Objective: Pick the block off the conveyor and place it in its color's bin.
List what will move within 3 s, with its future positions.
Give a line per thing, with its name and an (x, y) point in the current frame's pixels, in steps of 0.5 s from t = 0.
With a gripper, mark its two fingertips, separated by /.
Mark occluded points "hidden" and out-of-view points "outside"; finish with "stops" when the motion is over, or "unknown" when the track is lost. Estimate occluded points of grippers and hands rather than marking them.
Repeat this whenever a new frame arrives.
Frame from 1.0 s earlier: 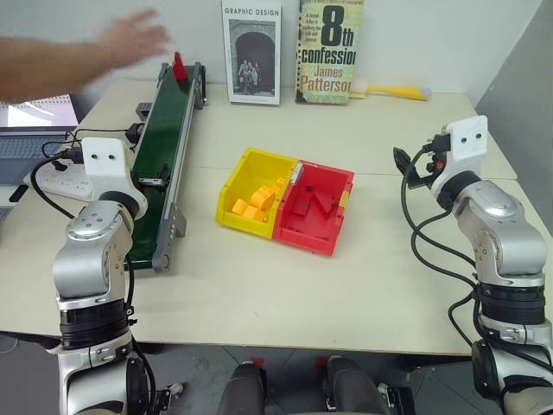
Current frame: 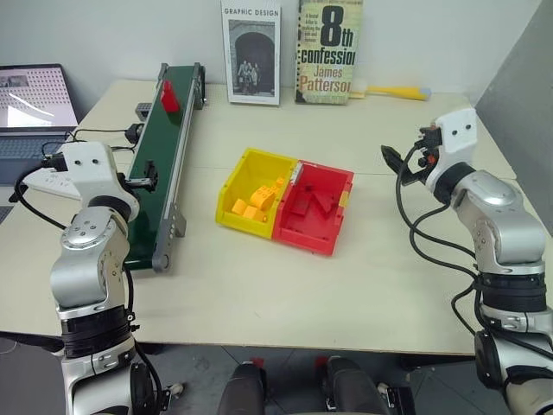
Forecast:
red block: (169, 98) (165, 116) (158, 137) (149, 162) (157, 173) (231, 154) (309, 195)
left gripper: (105, 161)/(150, 161) (111, 159)/(157, 159) (117, 165)/(162, 167) (128, 169)/(157, 169) (150, 166)/(169, 164) (233, 142)/(250, 147) (322, 182)/(334, 199)
right gripper: (381, 145)/(427, 130) (333, 188)/(346, 150) (328, 191)/(340, 151) (331, 192)/(343, 151) (335, 194)/(349, 152) (350, 207)/(369, 166) (365, 220)/(389, 180)

